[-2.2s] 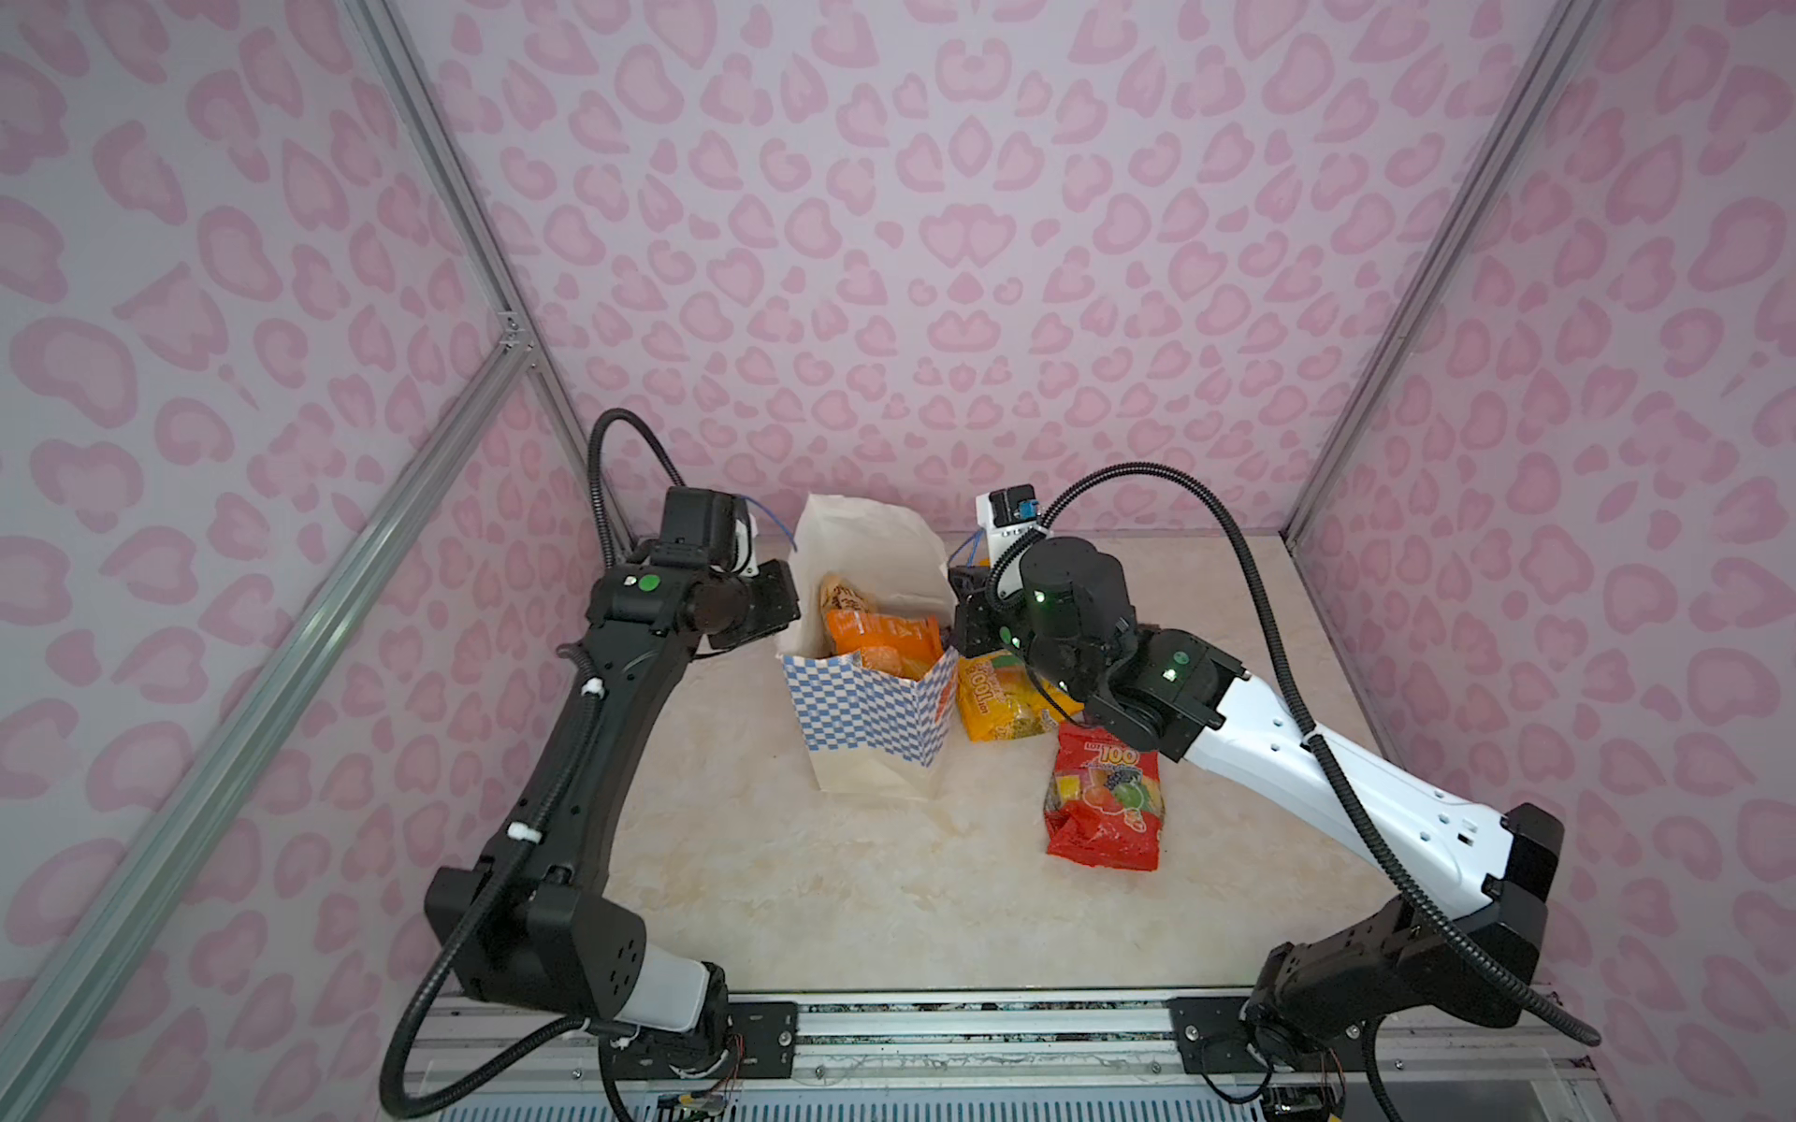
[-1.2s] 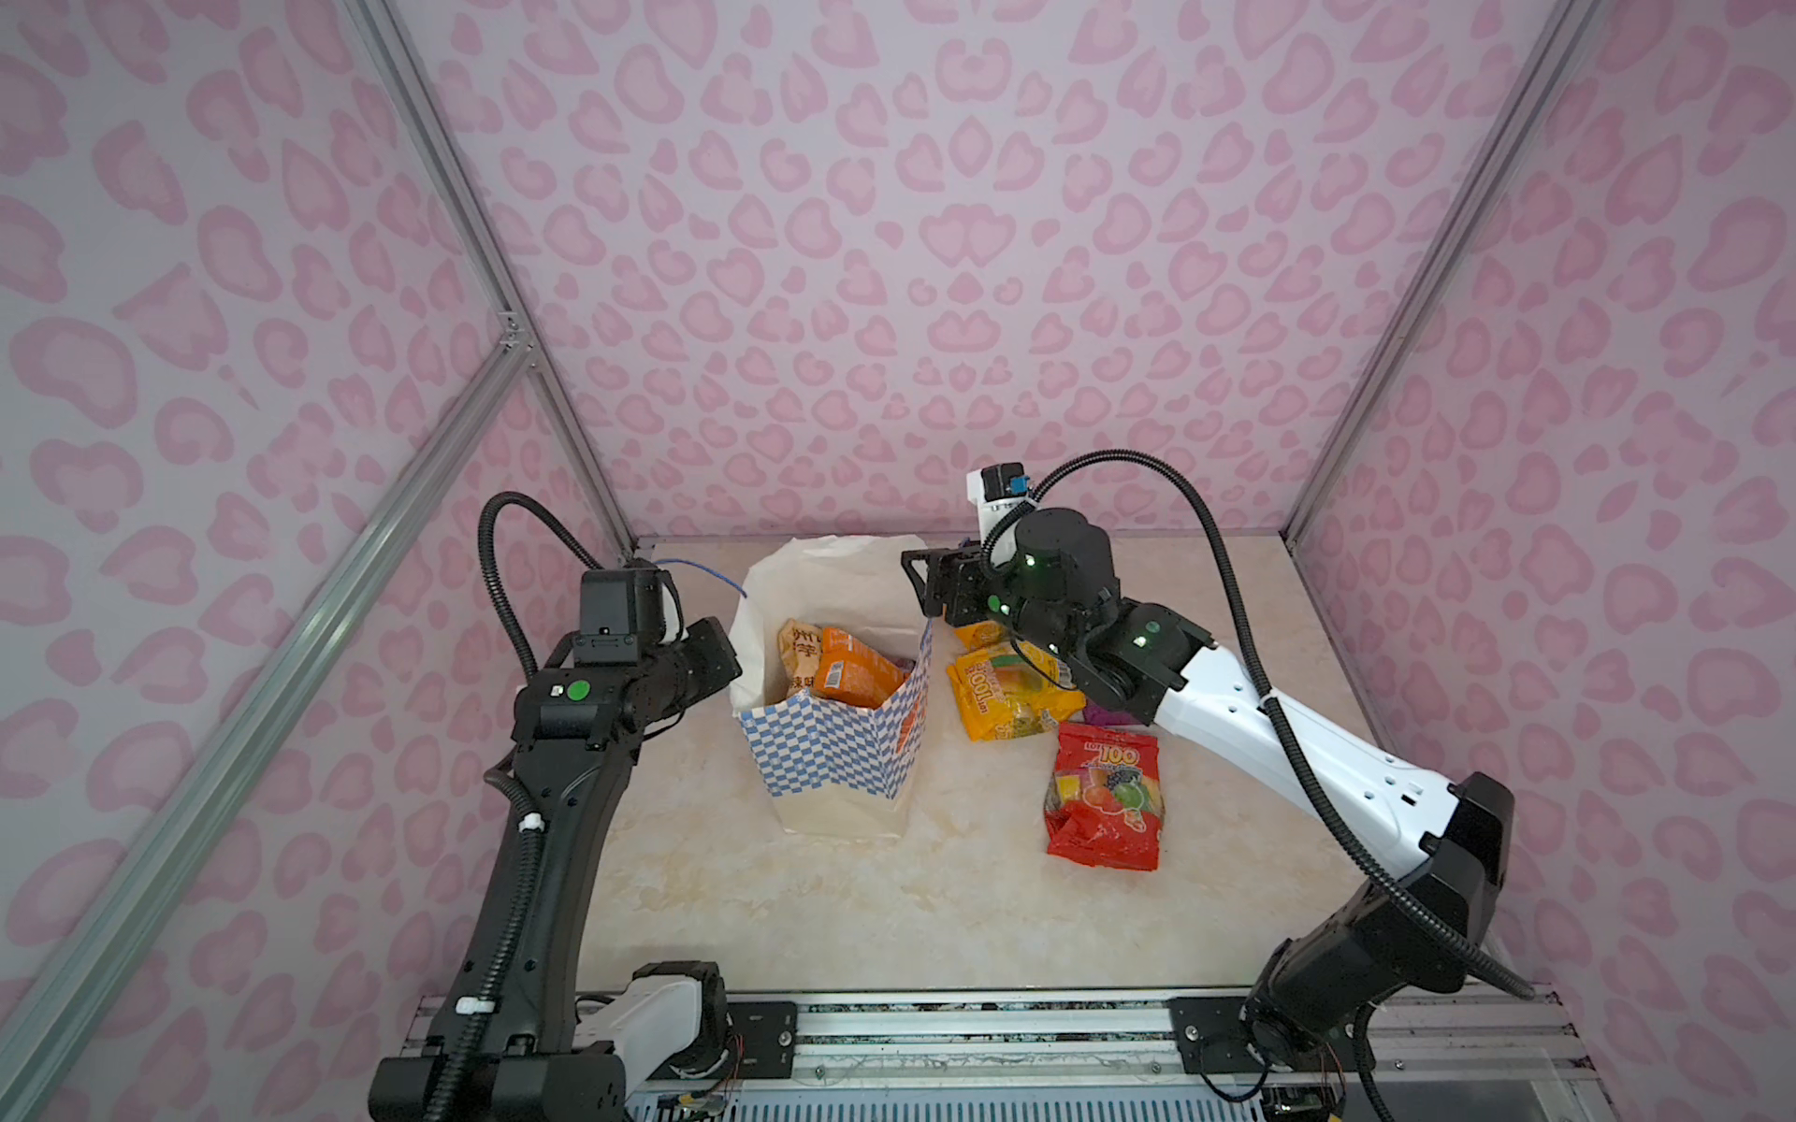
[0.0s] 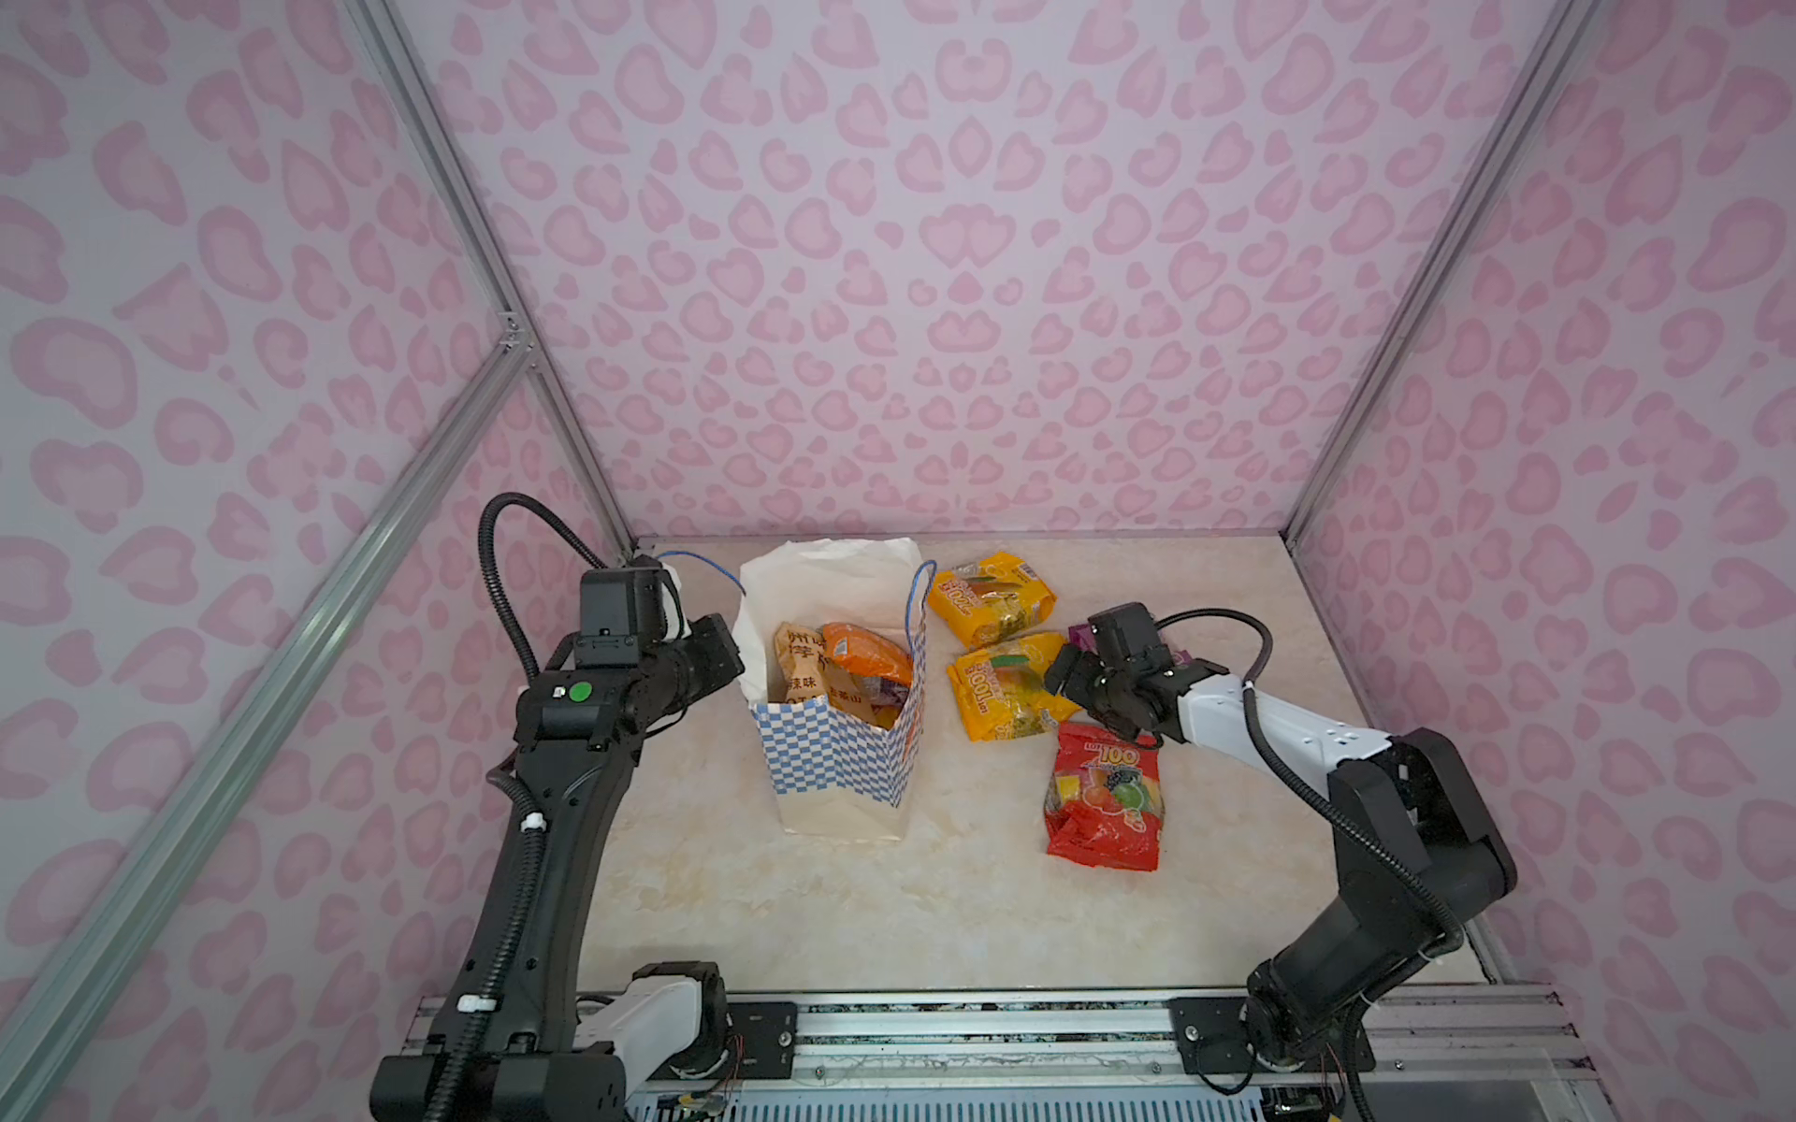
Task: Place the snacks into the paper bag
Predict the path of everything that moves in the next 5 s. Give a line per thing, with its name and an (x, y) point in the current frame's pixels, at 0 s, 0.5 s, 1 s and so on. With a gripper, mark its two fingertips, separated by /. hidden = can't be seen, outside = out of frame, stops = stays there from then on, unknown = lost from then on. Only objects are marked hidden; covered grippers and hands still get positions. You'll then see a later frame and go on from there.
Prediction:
yellow snack pouch: (1013, 687) (1013, 687) (1013, 687) (1010, 682) (1061, 640) (981, 543) (890, 472) (842, 554) (848, 609) (836, 634) (823, 651)
robot's right gripper: (1050, 674)/(1103, 706) (1044, 695)/(1072, 711) (1054, 687)/(1075, 701) (1058, 686)/(1063, 690) (1069, 614)/(1071, 615) (1069, 514)/(1071, 514) (908, 437)/(909, 437) (842, 532)/(844, 532) (840, 580)/(842, 580) (830, 622)/(832, 621) (796, 559)/(861, 541)

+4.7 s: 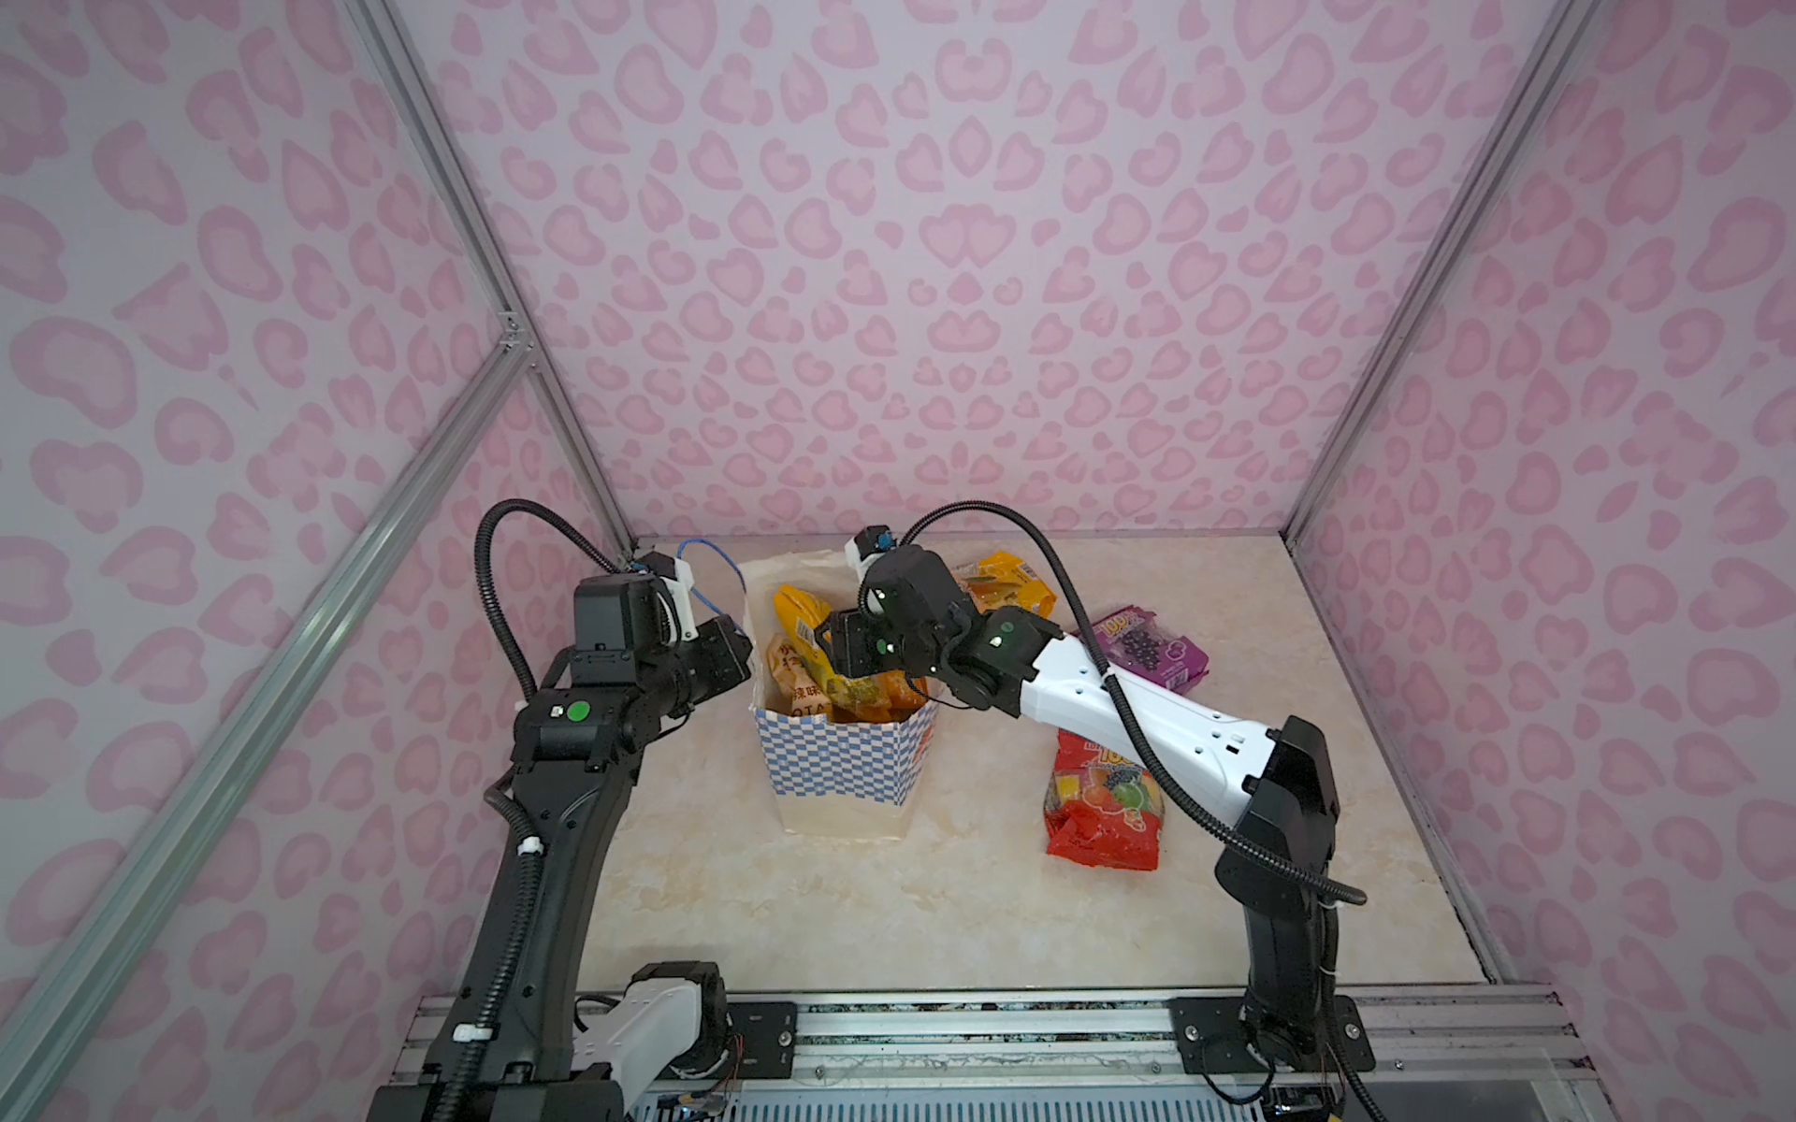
red snack pouch: (1106, 797) (1106, 797) (1106, 797) (1106, 797) (1106, 797) (1103, 797) (1103, 780) (1117, 733) (1066, 612) (971, 468) (836, 499)
robot's right gripper: (816, 633)/(854, 626) (867, 542)/(940, 525) (1138, 697)/(1207, 723) (1140, 749)/(1185, 782) (1127, 728)/(1152, 752) (1124, 739)/(1137, 752) (1124, 716)/(1125, 716) (1131, 667)/(1132, 668) (1082, 543)/(1084, 543) (981, 387)/(983, 387) (841, 414)/(843, 414)

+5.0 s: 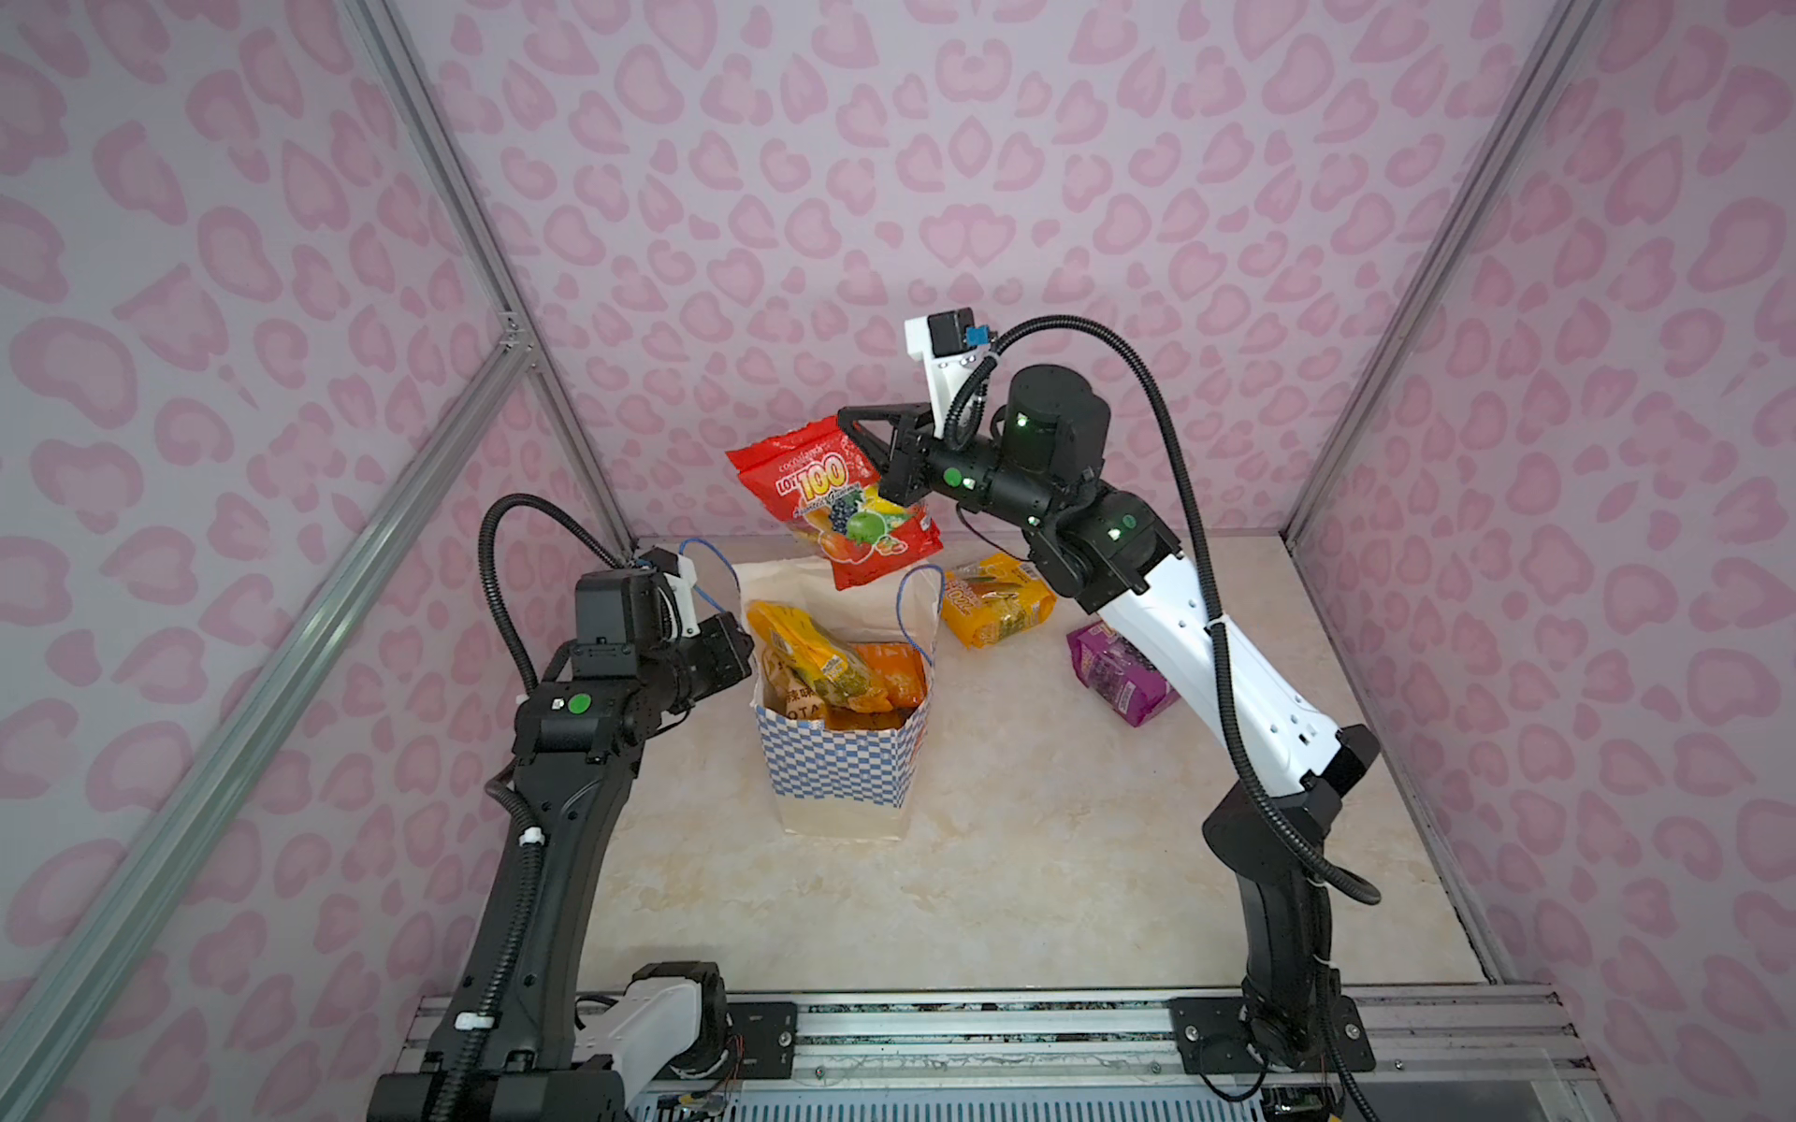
red snack pouch: (836, 499) (834, 575) (846, 605) (851, 626) stops
purple snack pouch: (1137, 662) (1137, 662) (1137, 662) (1137, 662) (1137, 662) (1137, 662) (1137, 662) (1105, 665) (1052, 670) stops
robot's left gripper: (750, 642)/(753, 641) (747, 642)/(750, 640) (747, 641)/(750, 640) (702, 645)/(734, 629) (723, 670)/(753, 658) (743, 655)/(749, 653) stops
robot's right gripper: (841, 414)/(843, 414) (819, 506)/(821, 506) (821, 550)/(823, 549) (807, 560)/(842, 545) (793, 537)/(858, 506) (1061, 542)/(1132, 549) (1184, 629)/(1235, 669) (1107, 652)/(1145, 688) (1061, 684)/(1103, 708) (1070, 683)/(1110, 711) (1092, 641)/(1122, 674)

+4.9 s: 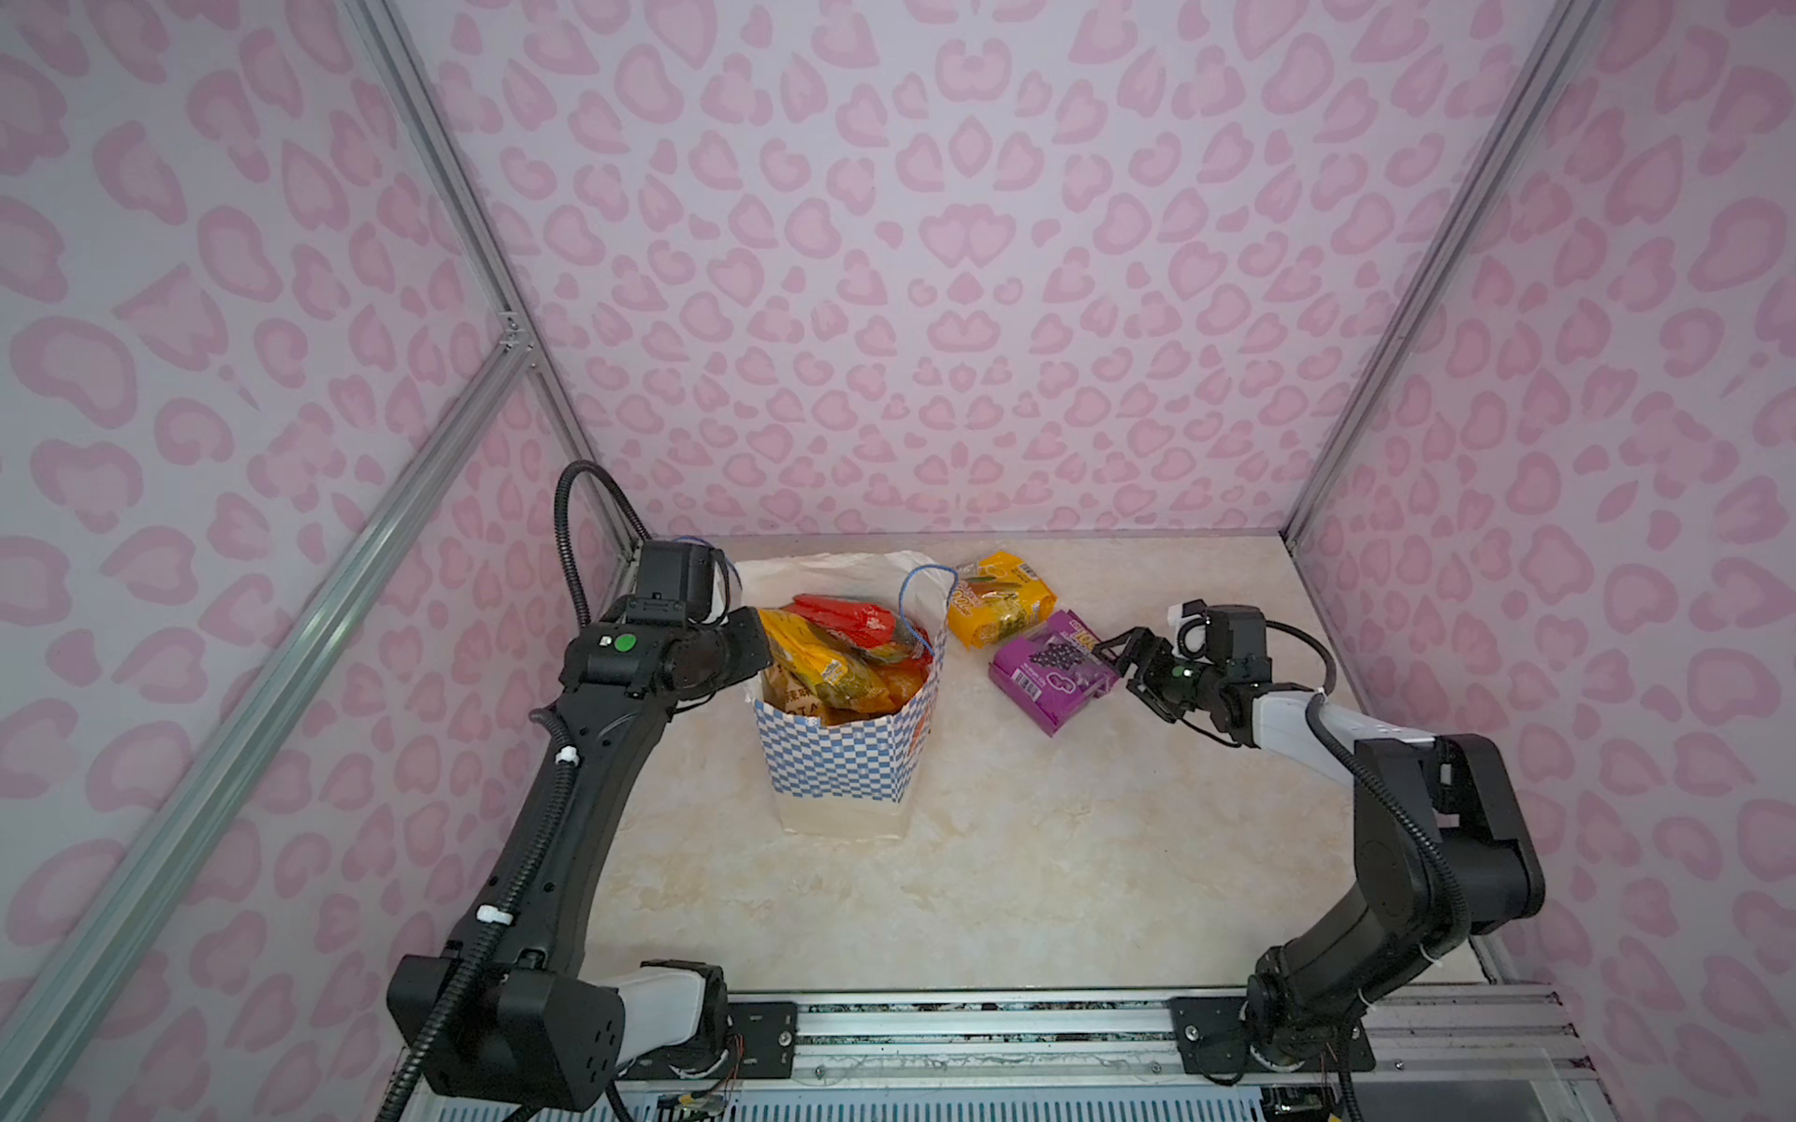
purple snack pouch: (1055, 670) (1055, 670) (1051, 666) (1062, 633) (1063, 557) (942, 511) (850, 567) (833, 653) (819, 687) stops
robot's right gripper: (1094, 650)/(1126, 683) (1090, 638)/(1116, 672) (1084, 646)/(1095, 663) (1086, 615)/(1087, 616) (1078, 516)/(1080, 516) (985, 424)/(986, 423) (822, 526)/(824, 525) (834, 624)/(835, 623) (829, 669)/(830, 668) (817, 657)/(848, 637) (958, 536)/(1020, 530)

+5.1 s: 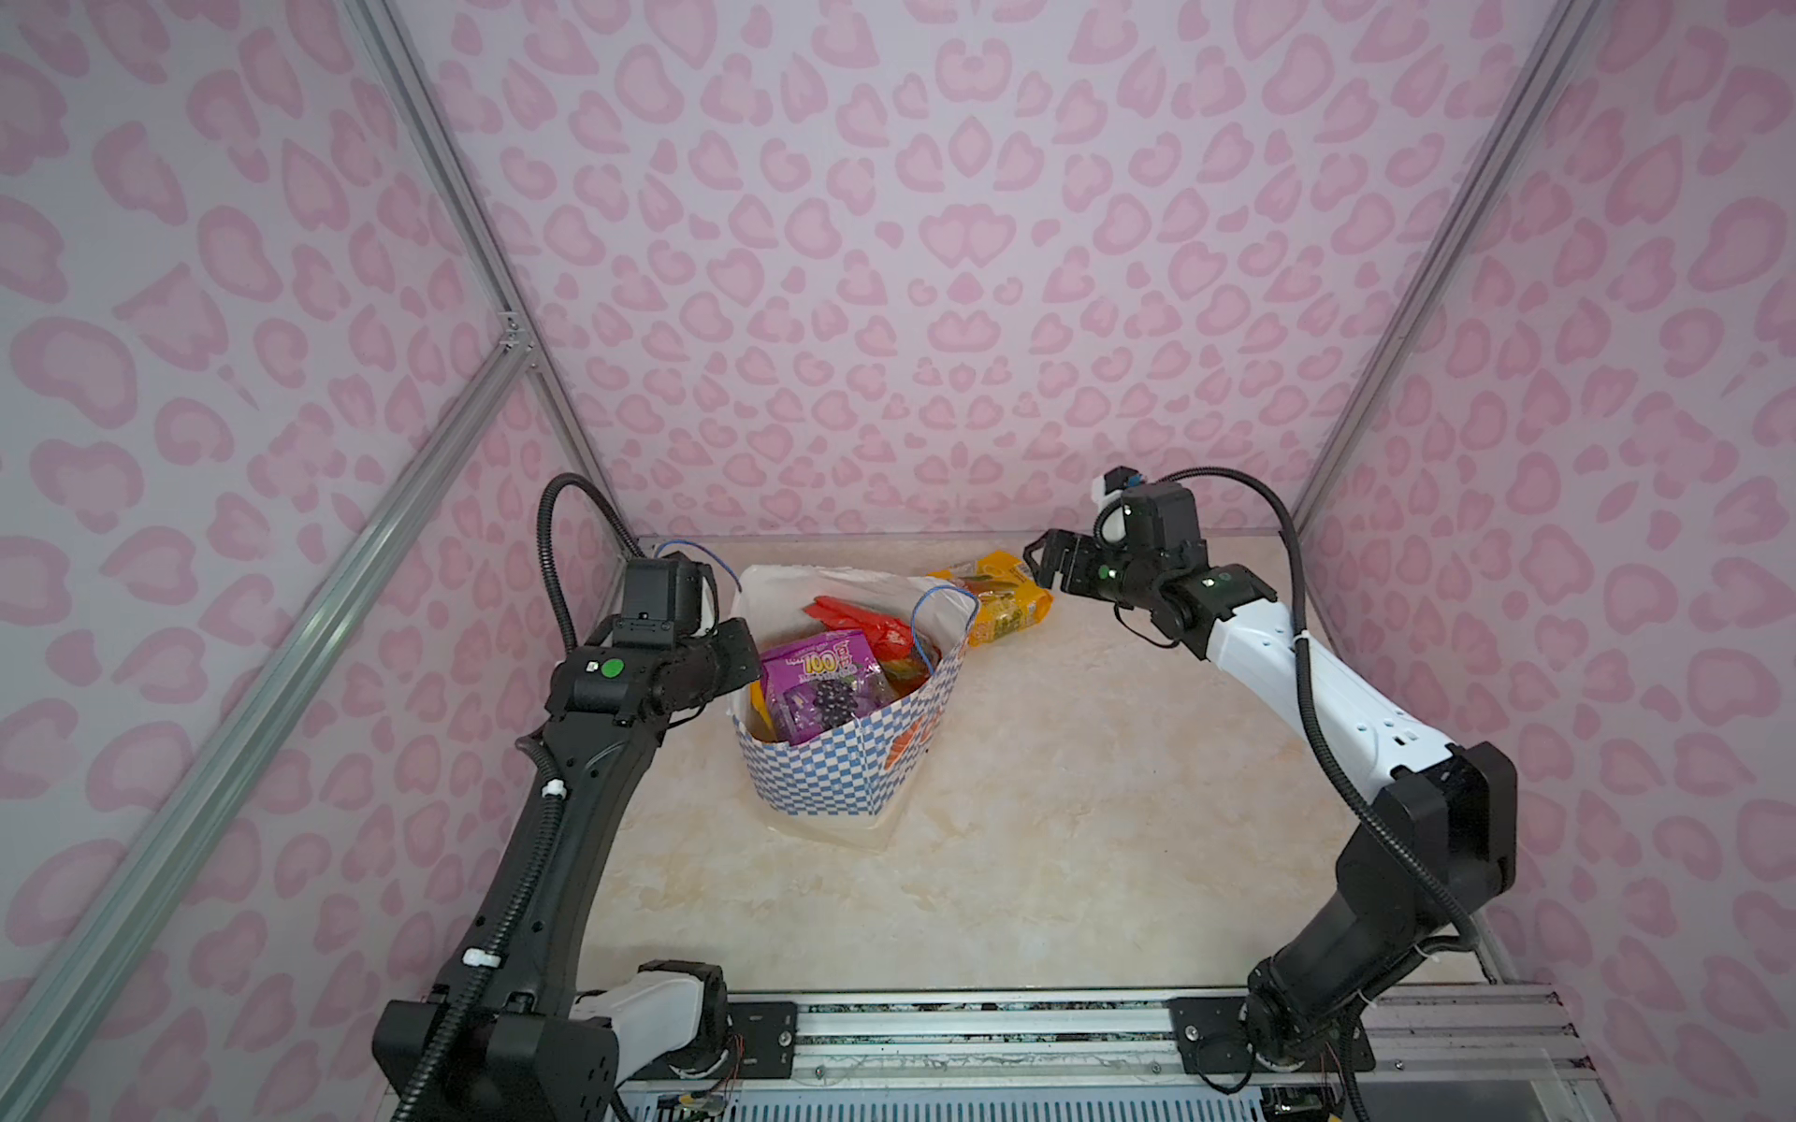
yellow-orange snack pouch: (991, 597) (991, 597) (991, 597) (988, 597) (985, 595) (981, 595) (978, 595) (974, 595) (978, 599) (1038, 591) (1027, 506)
robot's right gripper: (1023, 554)/(1080, 566) (1044, 590)/(1069, 626) (1036, 560)/(1037, 594) (1032, 563)/(1030, 595) (1033, 560)/(1030, 584) (1025, 553)/(1025, 572) (1010, 539)/(1027, 565) (995, 544)/(1013, 564) (991, 569)/(996, 572) (1026, 563)/(1027, 564) (1049, 443)/(1050, 443)

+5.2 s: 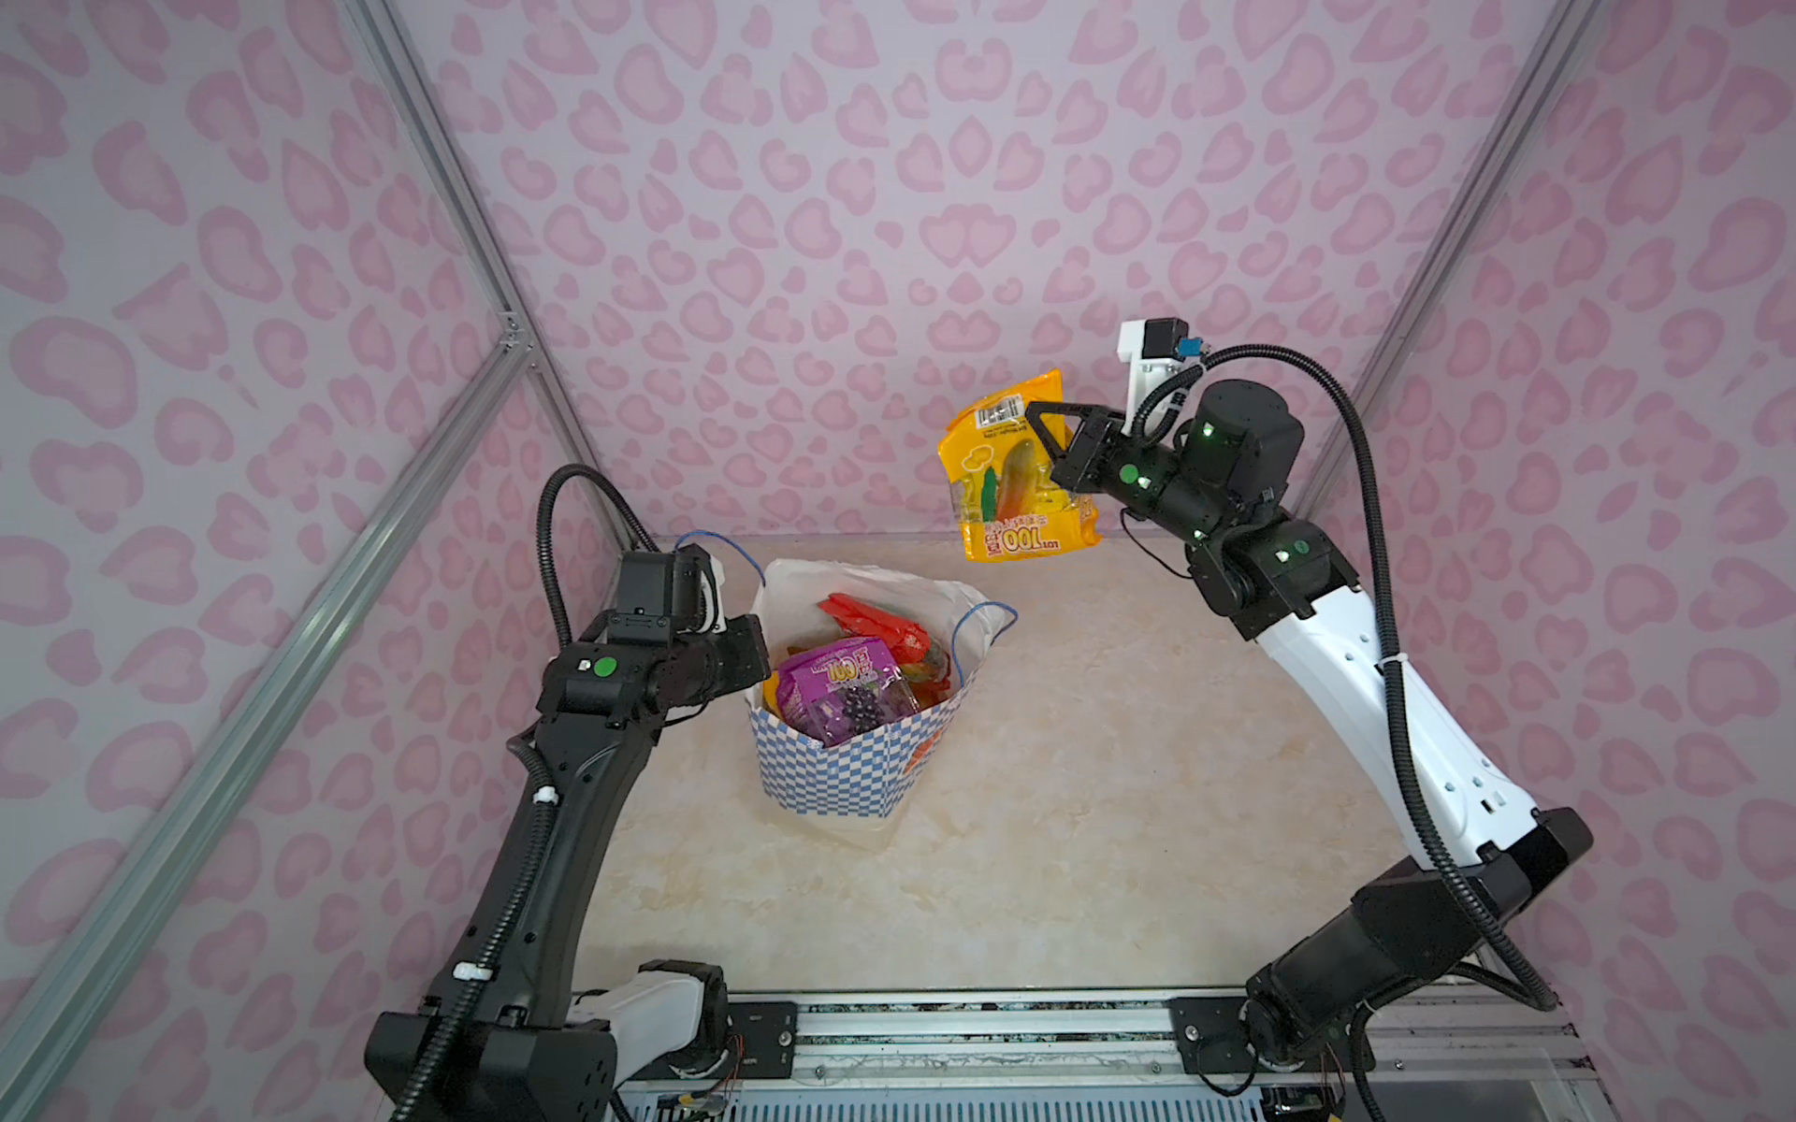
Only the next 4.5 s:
yellow-orange snack pouch: (1016, 471) (886, 539) (838, 640) (838, 663) stops
robot's left gripper: (758, 653)/(761, 652) (757, 653)/(760, 652) (754, 654)/(757, 653) (749, 655)/(753, 654) (748, 654)/(751, 653) (710, 653)/(749, 636) (668, 627)/(732, 585) (682, 575)/(729, 528) (713, 561)/(747, 516) (717, 564)/(749, 519)
robot's right gripper: (1026, 410)/(1028, 410) (872, 468)/(873, 468) (810, 598)/(812, 598) (835, 623)/(836, 623) (818, 546)/(868, 534) (905, 598)/(979, 584) (861, 607)/(933, 607) (872, 562)/(938, 581) (832, 543)/(892, 566) (813, 546)/(870, 576)

